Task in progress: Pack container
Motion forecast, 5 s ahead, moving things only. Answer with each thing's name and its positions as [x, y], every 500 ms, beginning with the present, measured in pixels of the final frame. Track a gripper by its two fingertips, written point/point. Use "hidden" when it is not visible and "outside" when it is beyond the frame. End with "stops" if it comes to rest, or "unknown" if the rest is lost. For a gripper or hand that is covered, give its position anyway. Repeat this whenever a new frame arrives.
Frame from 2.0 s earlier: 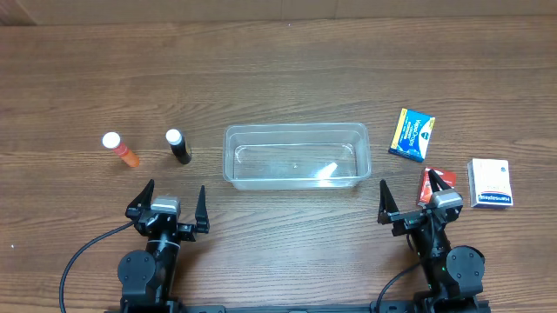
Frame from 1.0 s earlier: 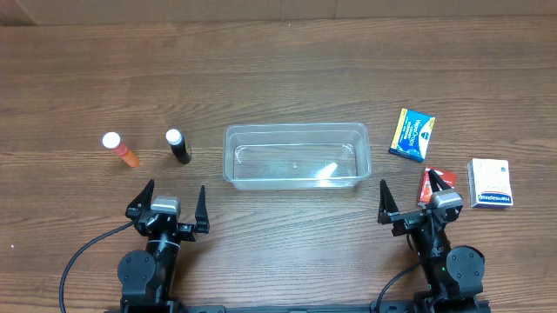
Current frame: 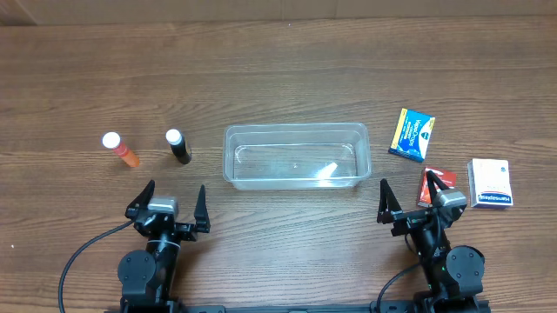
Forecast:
dark bottle with white cap: [178, 146] [178, 146] [178, 146] [178, 146] [178, 146] [179, 146] [181, 146] [181, 146] hidden [255, 137] [244, 143]
robot's left gripper: [155, 183]/[203, 188] [129, 169]/[185, 170] [127, 147]/[183, 144] [133, 139]/[186, 135] [154, 144]/[199, 140] [173, 145]/[189, 144] [175, 146]/[187, 145] [175, 146]/[186, 145] [205, 126]/[217, 127] [247, 139]/[259, 140] [241, 142]/[252, 142]
robot's right gripper: [380, 181]/[427, 173] [399, 158]/[451, 156] [390, 138]/[442, 139] [426, 131]/[478, 144] [416, 136]/[464, 150] stops

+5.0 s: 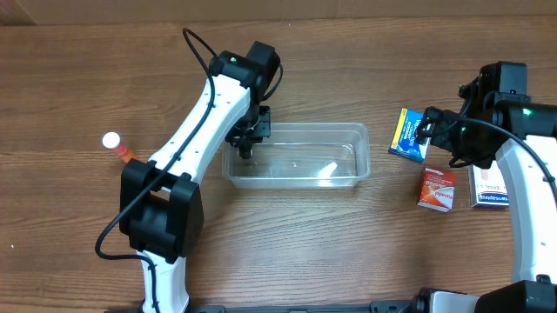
orange tube with white cap: [121, 150] [121, 150] [121, 150] [121, 150] [121, 150] [122, 150] [127, 143] [144, 119] hidden [231, 160] [228, 160]
robot's left gripper: [241, 142]/[252, 142] [234, 144]/[257, 145] [221, 141]/[263, 143] [63, 133]/[119, 103] [92, 152]/[136, 129] [110, 156]/[139, 142] [120, 154]/[130, 149] [163, 130]/[175, 127] [223, 158]/[234, 157] [227, 169]/[237, 168] [221, 167]/[244, 165]

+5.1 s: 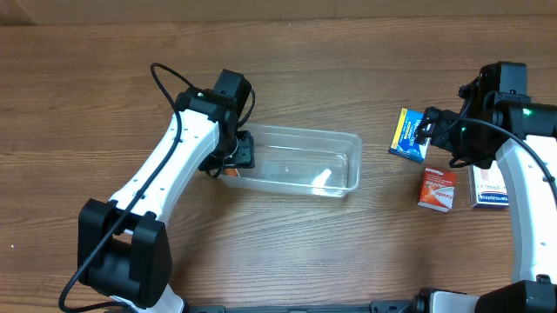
robot's left gripper: [219, 167]/[247, 165] [206, 136]/[243, 133] [115, 112]/[170, 95] stops
robot's right gripper: [416, 138]/[464, 152] [421, 141]/[459, 151] [373, 189]/[373, 189] [338, 214]/[338, 214] [342, 194]/[344, 194] [343, 192]/[345, 192] [365, 131]/[418, 133] [396, 126]/[438, 137] [395, 135]/[437, 145] [396, 142]/[428, 150] [401, 133]/[433, 141]

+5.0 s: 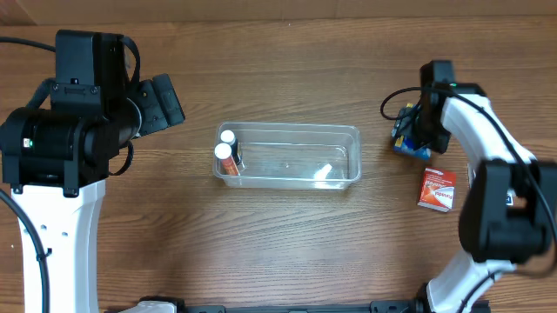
blue and yellow VapoDrops box: [415, 132] [358, 144] [330, 152] [329, 154] [328, 157] stops
robot's right gripper: [400, 136]/[431, 144] [337, 151]/[371, 151] [315, 166]/[346, 166] [317, 162]/[350, 162] [318, 155]/[361, 152] [496, 106]/[555, 134] [469, 194]/[520, 232] [484, 163]/[543, 180] [482, 170]/[534, 183] [472, 173]/[520, 184] [472, 177]/[509, 186]

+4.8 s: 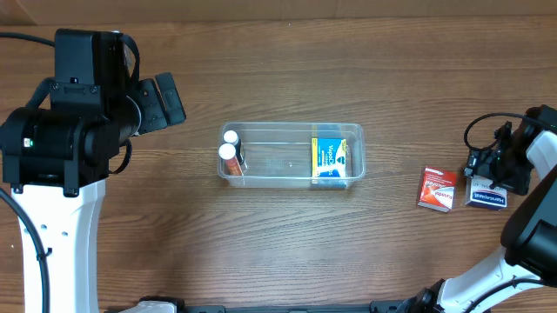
white Hansaplast box: [487, 184] [490, 180] [464, 120] [323, 127] [297, 141] [292, 154] [291, 158] stops
robot's right gripper: [470, 177]/[511, 187] [479, 171]/[512, 180] [441, 109]/[477, 114] [295, 126]/[326, 122] [279, 139]/[307, 139] [278, 148]/[306, 147] [287, 147]/[329, 146] [430, 123]/[483, 140] [425, 178]/[472, 190] [416, 187]/[460, 196] [420, 187]/[454, 194]

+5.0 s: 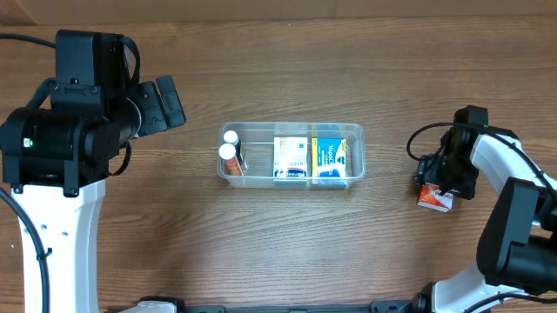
red Panadol box: [437, 190] [437, 186] [376, 129] [358, 139] [340, 149] [330, 156] stops
robot's left gripper: [111, 114]/[172, 99] [111, 114]/[172, 99] [111, 114]/[172, 99] [111, 115]/[172, 101] [111, 116]/[172, 101] [128, 107]/[185, 96] [135, 112]/[191, 106] [106, 213]/[167, 201] [114, 248]/[171, 233] stops
robot's right gripper: [420, 187]/[454, 194] [422, 183]/[450, 189] [355, 130]/[383, 127] [320, 152]/[345, 151] [316, 153]/[358, 150] [371, 75]/[423, 74] [398, 93]/[451, 98] [421, 178]/[478, 187] [421, 195]/[476, 205] [411, 192]/[467, 192] [382, 185]/[433, 169]

